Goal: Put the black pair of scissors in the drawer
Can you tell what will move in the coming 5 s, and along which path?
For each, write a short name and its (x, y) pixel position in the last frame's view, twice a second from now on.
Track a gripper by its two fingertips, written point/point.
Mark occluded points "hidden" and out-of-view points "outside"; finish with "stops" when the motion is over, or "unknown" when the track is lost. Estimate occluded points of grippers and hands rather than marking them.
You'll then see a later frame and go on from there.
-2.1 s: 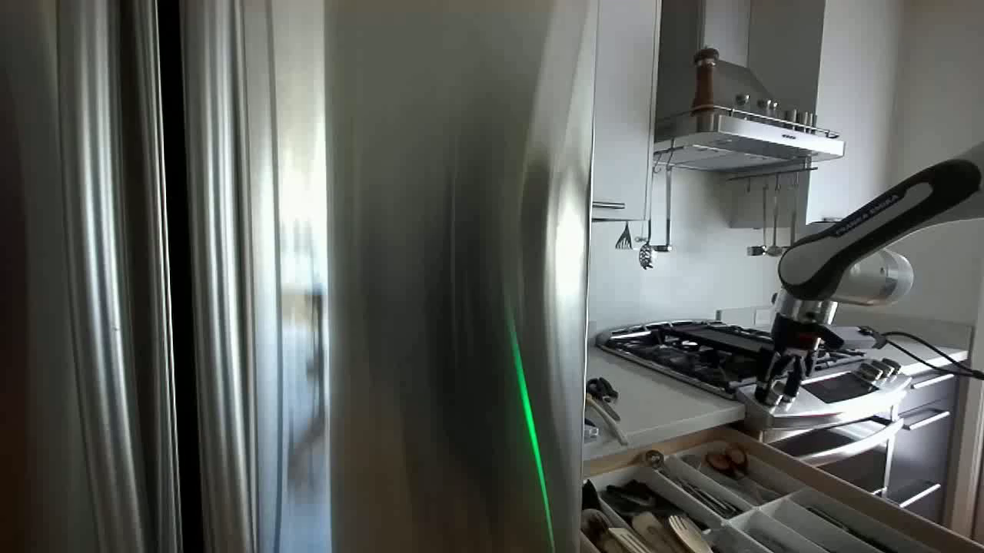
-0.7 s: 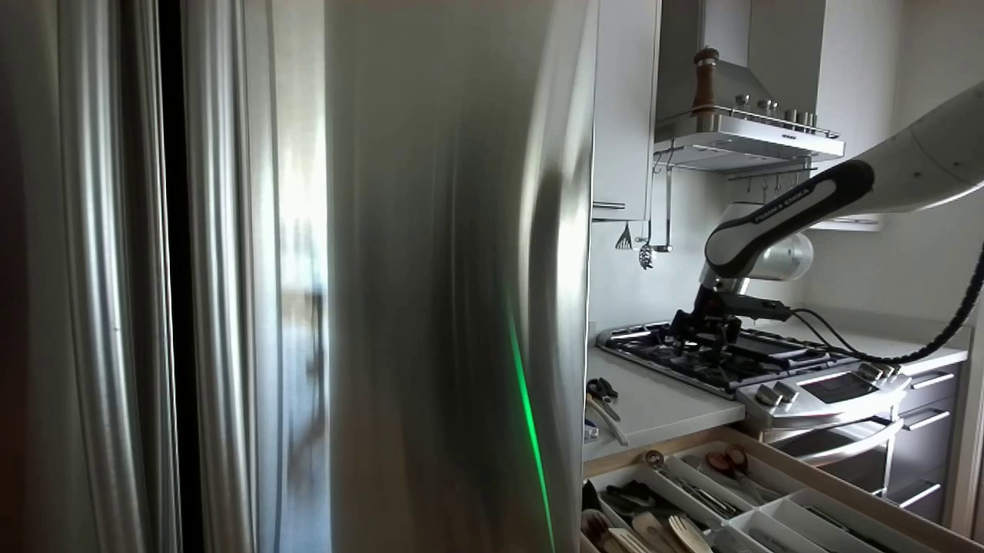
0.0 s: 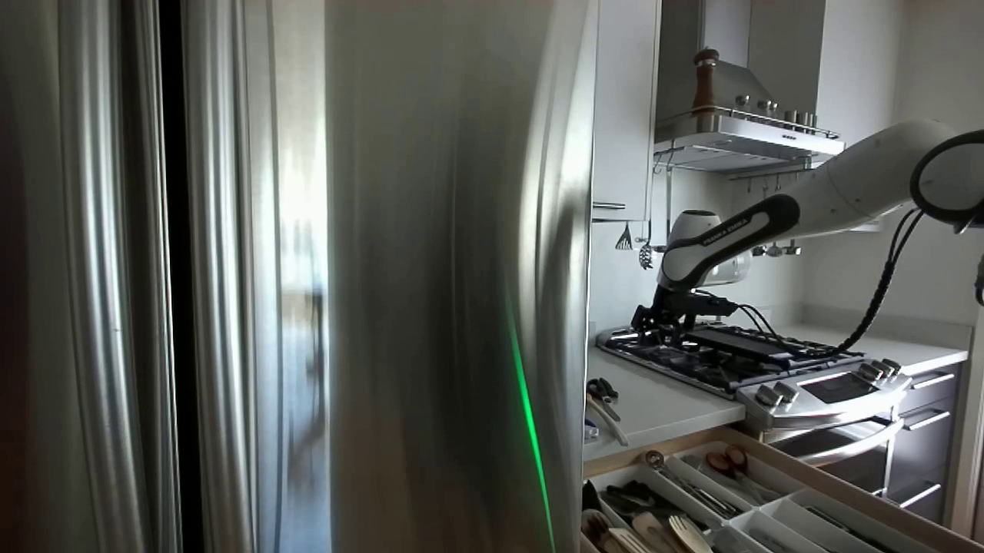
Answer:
gripper: (672, 343)/(641, 343) (672, 341)/(640, 341) (660, 357)/(628, 356) (641, 376)/(610, 376) (634, 378)/(603, 379) (628, 384)/(598, 385) (624, 388)/(599, 389) (617, 390)/(603, 391) (623, 392)/(607, 393) stops

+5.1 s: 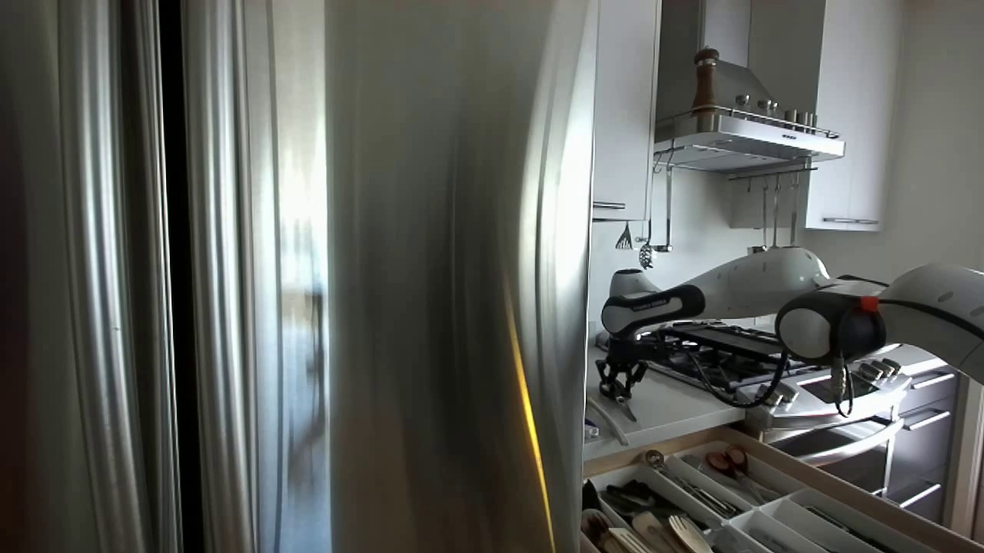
black scissors: (618, 396) (624, 386) (641, 391) (658, 396) (713, 406) (784, 419) (821, 426) (822, 433) (819, 445) (795, 453) (775, 462)
gripper: (627, 394)/(613, 395) (633, 385)/(618, 385) (637, 387)/(622, 385) (670, 397)/(653, 393) (727, 410)/(708, 404) (810, 434)/(787, 424) (839, 436)/(816, 425) (836, 447)/(815, 436) (826, 454)/(811, 442) (799, 463)/(789, 451) (780, 472)/(773, 461)

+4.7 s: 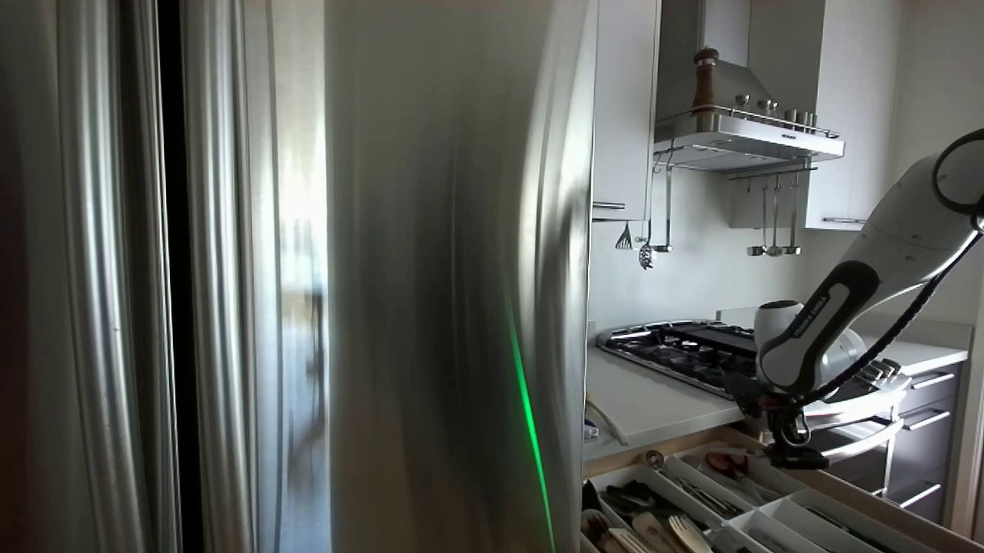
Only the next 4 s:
black scissors: (784, 456) (771, 465) (767, 470) (763, 474) stops
gripper: (790, 467)/(782, 455) (775, 475)/(770, 464) (769, 479)/(766, 469) (766, 481)/(764, 471) (760, 482)/(756, 468) (767, 477)/(751, 453) (815, 482)/(778, 459) (847, 463)/(791, 446) (871, 414)/(810, 409)

